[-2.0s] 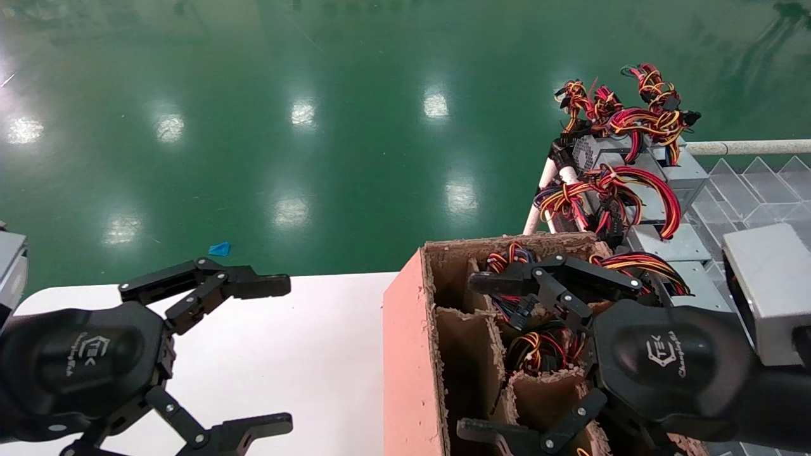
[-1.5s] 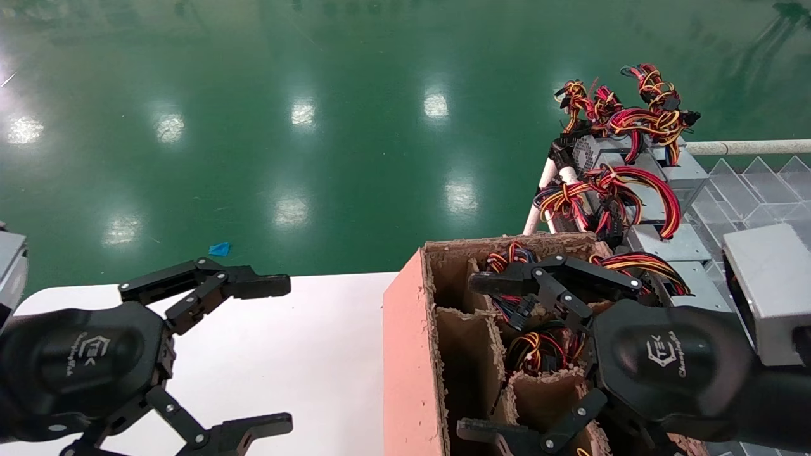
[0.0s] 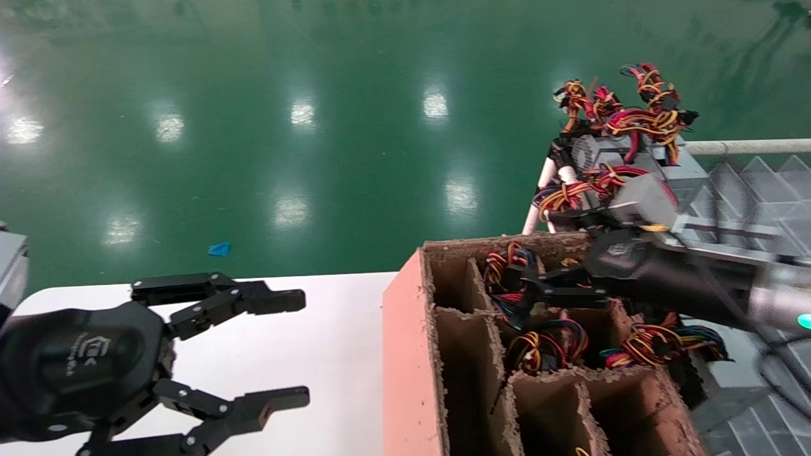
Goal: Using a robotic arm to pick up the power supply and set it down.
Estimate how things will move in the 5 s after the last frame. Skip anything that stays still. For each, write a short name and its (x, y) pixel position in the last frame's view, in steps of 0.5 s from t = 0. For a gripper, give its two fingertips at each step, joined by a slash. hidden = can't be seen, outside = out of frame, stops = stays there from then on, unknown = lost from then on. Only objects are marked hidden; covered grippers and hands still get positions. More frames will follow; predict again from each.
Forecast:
grey power supply with coloured cables: (509, 299) (509, 299) (509, 299) (507, 299) (503, 292) (503, 258) (569, 225) (679, 194) (788, 162) (790, 212) (746, 185)
left gripper: (304, 300)/(308, 396) (309, 321)/(311, 370) (313, 337)/(313, 350) stops
right gripper: (547, 218)/(507, 276) (540, 243)/(501, 287) (531, 263)/(500, 291) (522, 267)/(510, 275) (516, 260)/(509, 266) (522, 209)/(516, 215) outside outside outside outside outside

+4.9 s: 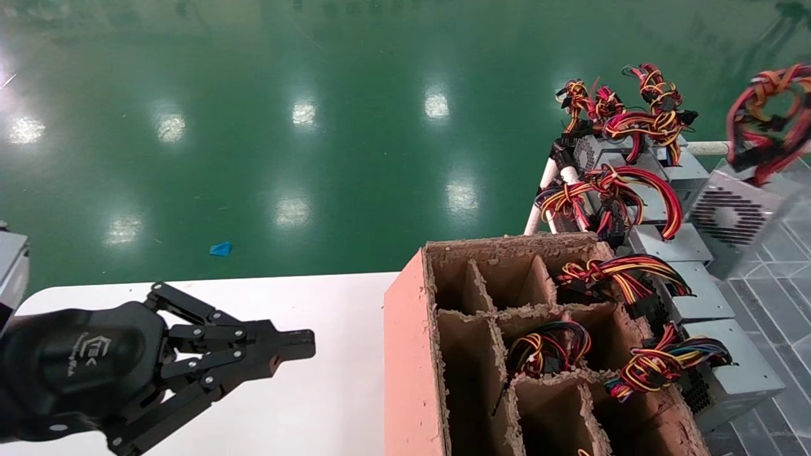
grey power supply with coloured cables: (748, 187) (738, 175) (725, 178) (712, 181) (705, 185) (703, 190) stops
left gripper: (314, 337)/(314, 350) (313, 337)/(313, 350) (313, 337)/(313, 350) (313, 337)/(313, 350) (313, 337)/(313, 350) (313, 337)/(313, 350) (313, 337)/(313, 350) (313, 337)/(313, 350) (313, 329)/(315, 357) (306, 315)/(309, 377) (298, 300)/(300, 400)
right gripper: outside (795, 79)/(788, 87) (767, 86)/(760, 94) (739, 93)/(731, 101) (728, 110)/(721, 118) (721, 132)/(713, 140) (722, 116)/(700, 124) (705, 92)/(663, 116) (671, 93)/(624, 139) (605, 155)/(567, 233) (532, 231)/(507, 345)

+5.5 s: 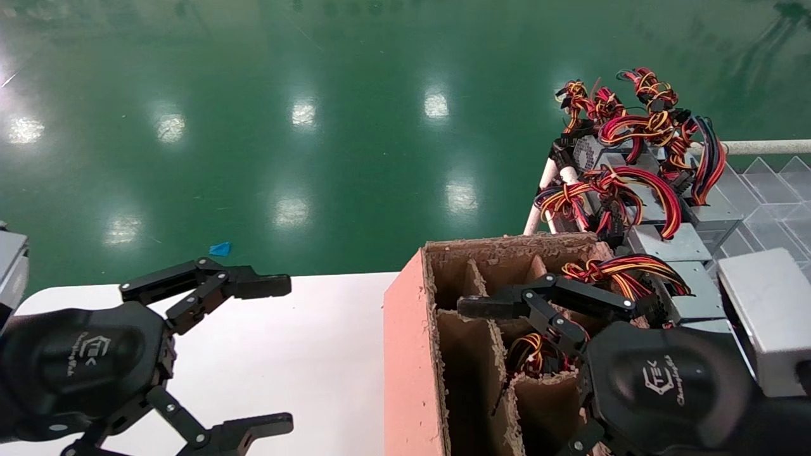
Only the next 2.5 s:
right gripper: (459, 307)/(446, 455) (465, 294)/(453, 443) (470, 285)/(458, 433) stops

